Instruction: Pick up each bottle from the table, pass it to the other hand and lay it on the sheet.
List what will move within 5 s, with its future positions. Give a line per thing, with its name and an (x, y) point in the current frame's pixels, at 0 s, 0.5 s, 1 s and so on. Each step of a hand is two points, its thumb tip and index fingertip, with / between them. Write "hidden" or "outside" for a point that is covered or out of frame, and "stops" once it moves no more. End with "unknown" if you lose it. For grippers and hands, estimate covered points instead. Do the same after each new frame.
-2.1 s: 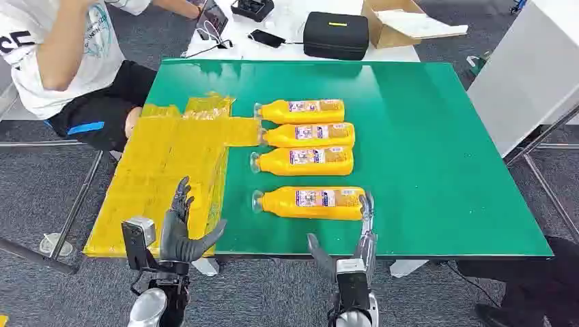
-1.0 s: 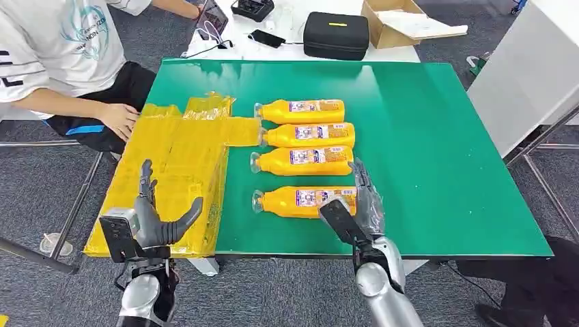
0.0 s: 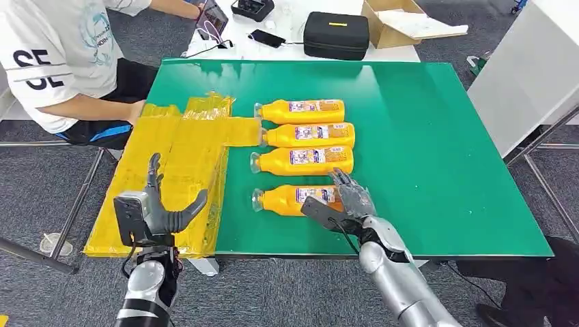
orange detergent bottle: (309, 201) (309, 201) (308, 198) (308, 191) (314, 154) (328, 154) (322, 167) (302, 176) (275, 186) (245, 198) (231, 203)
left robot hand: (204, 191)/(157, 154) (207, 191)/(162, 155) (212, 189)/(170, 155) (212, 190)/(170, 157) (204, 189)/(159, 160) (214, 190)/(177, 154) (234, 195)/(211, 147) (247, 206)/(227, 152) (259, 220)/(239, 170) stops
right robot hand: (317, 215)/(331, 170) (318, 215)/(329, 169) (323, 217)/(322, 180) (323, 212)/(325, 175) (327, 189)/(347, 152) (334, 191)/(362, 156) (325, 203)/(353, 169) (308, 212)/(333, 178) (286, 220)/(305, 184) (260, 232)/(276, 193) (246, 238)/(261, 200)
person's right hand: (144, 103)/(143, 114) (142, 110)/(143, 118) (143, 111)/(143, 120) (143, 113)/(144, 122) (145, 118)/(149, 128) (142, 126)/(146, 136) (137, 129)/(141, 139) (140, 135)/(147, 145) (140, 136)/(147, 145) (140, 131)/(146, 140) (139, 129)/(145, 138)
person's left hand: (204, 6)/(210, 14) (203, 8)/(210, 16) (192, 27)/(195, 34) (162, 65)/(158, 72) (164, 66)/(162, 77) stops

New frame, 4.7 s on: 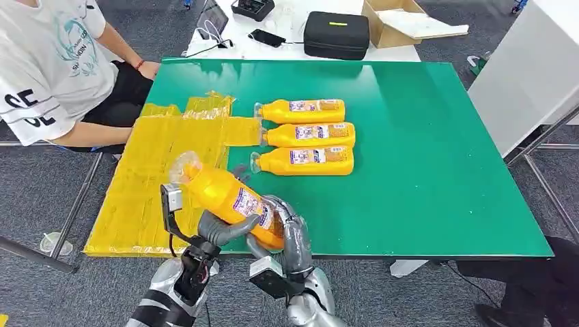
orange detergent bottle: (233, 202) (230, 204) (226, 205) (228, 209) (185, 181) (145, 148) (154, 160) (150, 177) (154, 188) stops
orange detergent bottle: (304, 162) (304, 162) (304, 162) (304, 162) (304, 162) (304, 162) (304, 162) (311, 169) (318, 199) (319, 205) (318, 205)
left robot hand: (258, 218)/(242, 167) (254, 218)/(240, 168) (245, 210)/(242, 173) (249, 213)/(243, 184) (211, 182)/(201, 169) (149, 150)/(147, 126) (160, 168)/(167, 140) (163, 186)/(170, 159) (172, 201)/(170, 160) (179, 210)/(175, 160) (176, 184)/(150, 132)
right robot hand: (250, 237)/(265, 197) (243, 238)/(259, 201) (242, 240)/(256, 203) (236, 254)/(266, 194) (263, 238)/(290, 183) (300, 225)/(314, 159) (305, 225)/(313, 153) (302, 224)/(308, 156) (301, 222)/(305, 160) stops
person's right hand: (139, 129)/(146, 138) (138, 128)/(145, 137) (139, 130)/(145, 139) (139, 133)/(145, 142) (139, 136)/(145, 145) (131, 113)/(140, 121) (231, 121)/(233, 136) (282, 153)/(273, 175) (293, 190)/(279, 208) (259, 105)/(261, 118) (150, 63)/(156, 77)
second person's hand: outside outside outside outside outside (568, 246)/(555, 250) (557, 249)/(542, 252) (555, 258)/(540, 261) (561, 262)/(544, 265) (575, 272)/(568, 279) outside

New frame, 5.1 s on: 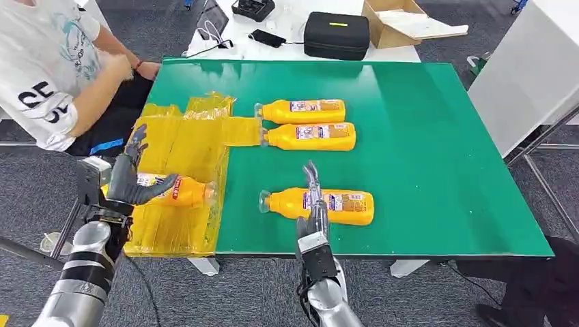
orange detergent bottle: (157, 190) (157, 190) (157, 190) (157, 190) (166, 98) (176, 101) stops
orange detergent bottle: (318, 205) (318, 205) (318, 205) (318, 204) (317, 201) (321, 184) (317, 188) (314, 187) (333, 171) (352, 155) (356, 162)
left robot hand: (175, 177)/(144, 126) (139, 150)/(81, 108) (144, 172)/(80, 136) (163, 173)/(108, 135) (172, 171)/(120, 133) (183, 173)/(137, 136) (187, 173)/(145, 140) (188, 174)/(145, 142) (200, 180)/(166, 146) (212, 187)/(187, 149) (236, 208)/(232, 154)
right robot hand: (300, 219)/(308, 163) (273, 218)/(301, 164) (318, 215)/(337, 164) (324, 218)/(333, 165) (324, 215)/(328, 164) (341, 220)/(334, 173) (341, 223)/(331, 178) (337, 220)/(331, 179) (340, 207)/(358, 168) (342, 194)/(385, 157) (338, 201)/(387, 164)
person's right hand: (125, 59)/(131, 72) (136, 143)/(141, 152) (137, 140)/(141, 149) (122, 150)/(116, 174) (141, 89)/(142, 102) (134, 75)/(137, 87) (137, 125)/(141, 135) (136, 145)/(141, 155) (136, 143)/(141, 154) (136, 142)/(141, 152) (138, 136)/(142, 147)

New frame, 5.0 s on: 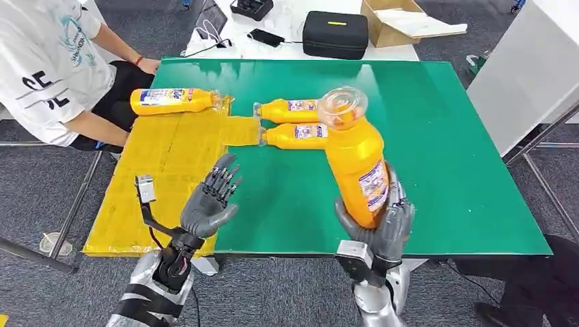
orange detergent bottle: (356, 162) (334, 170) (271, 195) (252, 214) (248, 223) (249, 221) (252, 218) (245, 215) (240, 220) (247, 218) (250, 218)
orange detergent bottle: (309, 136) (309, 136) (309, 136) (309, 136) (309, 136) (309, 136) (309, 136) (309, 136) (322, 186) (322, 205) (322, 205)
left robot hand: (236, 208)/(232, 154) (242, 217)/(245, 161) (250, 220)/(247, 165) (249, 221)/(251, 165) (252, 223)/(252, 167) (255, 228)/(255, 172) (259, 235)/(259, 179) (256, 240)/(263, 184) (254, 235)/(260, 181) (261, 226)/(260, 176) (262, 225)/(259, 184)
right robot hand: (338, 201)/(387, 164) (317, 212)/(364, 176) (272, 240)/(300, 195) (256, 259)/(277, 212) (253, 267)/(271, 218) (254, 266)/(273, 216) (257, 263)/(276, 213) (252, 257)/(271, 206) (250, 255)/(266, 208) (256, 254)/(273, 208) (257, 252)/(273, 205)
person's right hand: (138, 136)/(142, 147) (140, 132)/(143, 144) (140, 131)/(143, 143) (139, 136)/(141, 148) (133, 142)/(133, 154) (115, 104)/(120, 112) (94, 56)/(106, 58) (253, 123)/(250, 133) (282, 174)/(283, 192) (262, 176)/(263, 190) (174, 96)/(182, 103)

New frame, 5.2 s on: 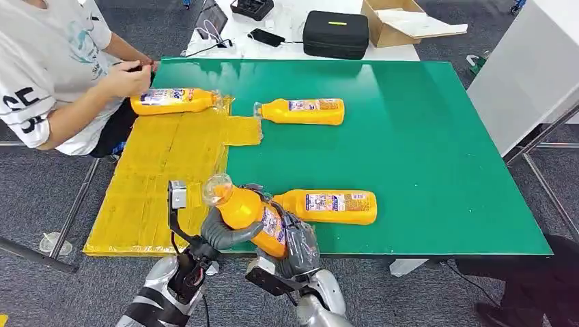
orange detergent bottle: (251, 219) (241, 204) (215, 173) (163, 144) (123, 129) (153, 158) (155, 172) (156, 185) (157, 196) stops
orange detergent bottle: (301, 111) (301, 111) (301, 111) (301, 111) (301, 111) (301, 111) (308, 130) (314, 150) (319, 166) stops
left robot hand: (262, 225)/(259, 187) (250, 207)/(245, 171) (218, 168)/(209, 137) (171, 136)/(149, 111) (132, 141)/(131, 99) (168, 170)/(179, 136) (179, 186)/(184, 146) (190, 201)/(189, 156) (194, 208)/(187, 162) (171, 178)/(161, 148) (132, 164)/(101, 142)
right robot hand: (258, 252)/(273, 203) (259, 246)/(279, 197) (260, 237)/(290, 190) (283, 222)/(298, 183) (336, 204)/(369, 138) (348, 215)/(392, 135) (329, 208)/(379, 137) (309, 201)/(366, 139) (294, 196)/(350, 143) (297, 201)/(323, 152) (318, 215)/(332, 169)
person's right hand: (138, 63)/(149, 69) (115, 47)/(123, 52) (101, 41)/(109, 46) (98, 44)/(107, 49) (96, 45)/(105, 50) (94, 40)/(103, 45) (165, 80)/(169, 89) (236, 120)/(235, 134) (277, 139)/(275, 155) (202, 73)/(209, 87) (126, 179)/(124, 197)
second person's hand: outside outside outside outside (577, 252)/(566, 257) (559, 263)/(543, 266) outside outside outside outside outside

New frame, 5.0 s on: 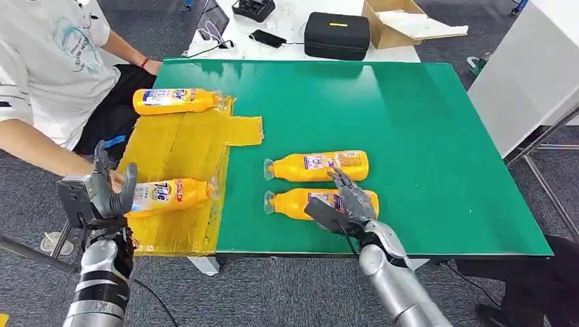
orange detergent bottle: (161, 195) (169, 152) (175, 117) stops
orange detergent bottle: (323, 204) (320, 197) (317, 191) (311, 191) (318, 161) (326, 159) (307, 172) (246, 197) (239, 207) stops
left robot hand: (132, 164)/(101, 142) (152, 167)/(113, 140) (169, 170)/(124, 139) (174, 169)/(131, 139) (190, 175)/(156, 142) (212, 199)/(197, 151) (230, 216)/(229, 158) (241, 214)/(244, 159) (243, 213)/(246, 164) (253, 215)/(254, 175) (251, 217)/(254, 177)
right robot hand: (318, 215)/(332, 169) (330, 217)/(343, 175) (338, 220)/(349, 181) (331, 224)/(342, 185) (333, 204)/(360, 165) (333, 205)/(368, 170) (313, 218)/(347, 183) (266, 238)/(287, 196) (260, 245)/(278, 202) stops
person's right hand: (126, 179)/(124, 197) (137, 138)/(140, 152) (144, 106)/(149, 116) (133, 106)/(135, 120) stops

